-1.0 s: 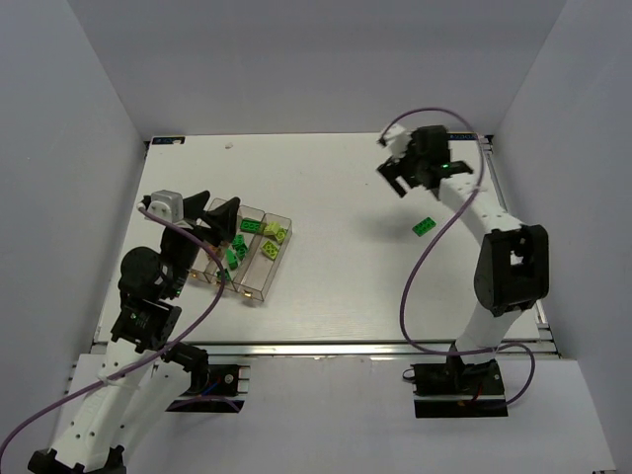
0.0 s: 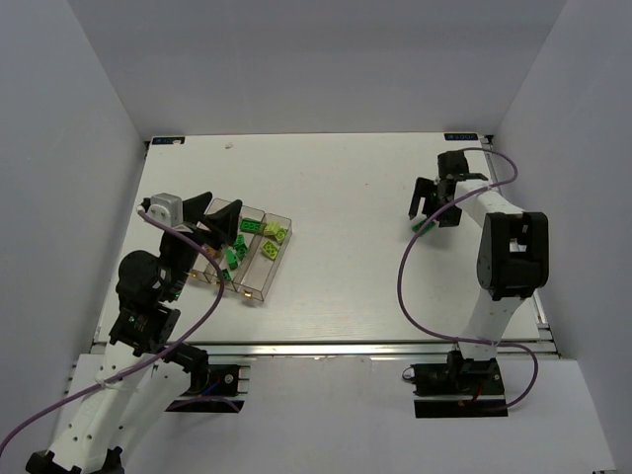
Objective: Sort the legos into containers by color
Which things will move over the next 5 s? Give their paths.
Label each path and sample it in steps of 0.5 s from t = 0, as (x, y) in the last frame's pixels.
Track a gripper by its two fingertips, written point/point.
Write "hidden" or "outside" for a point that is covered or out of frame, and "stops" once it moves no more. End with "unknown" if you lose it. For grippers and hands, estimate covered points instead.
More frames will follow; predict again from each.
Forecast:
green lego brick: (424, 226) (424, 226) (423, 226) (413, 224) (374, 213) (323, 201) (274, 205) (245, 221) (244, 228) (244, 234) (244, 234)
robot's left gripper: (213, 192)/(240, 199) (213, 192)/(241, 200) (213, 192)/(241, 200) (213, 192)/(240, 200) (213, 192)/(240, 200) (210, 192)/(238, 200) (208, 192)/(237, 200) (207, 192)/(236, 200) (207, 192)/(235, 199) (207, 192)/(236, 200) (223, 192)/(257, 204)
robot's right gripper: (412, 218)/(439, 225) (411, 222)/(438, 231) (416, 223)/(430, 228) (411, 222)/(421, 224) (380, 224)/(388, 222) (318, 195)/(325, 192) (269, 209)/(275, 205) (239, 219)/(244, 215) (231, 226)/(249, 213) (274, 203)/(293, 186) (399, 207)/(422, 192)

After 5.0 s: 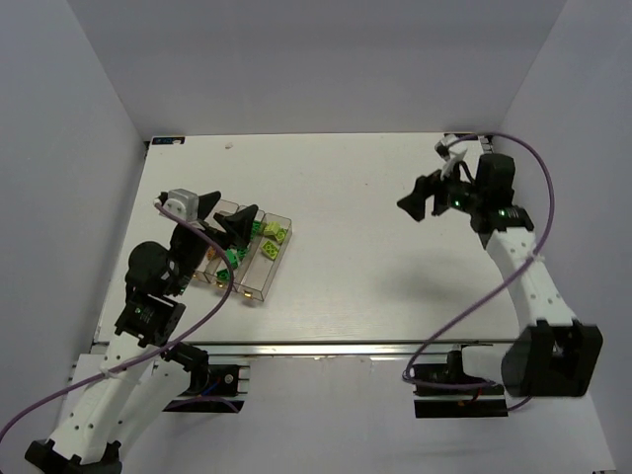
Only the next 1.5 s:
robot's left gripper: (222, 192)/(256, 204) (236, 196)/(268, 209) (242, 197)/(272, 212) (243, 197)/(273, 212)
robot's right gripper: (397, 201)/(420, 187) (402, 237)/(426, 221) stops

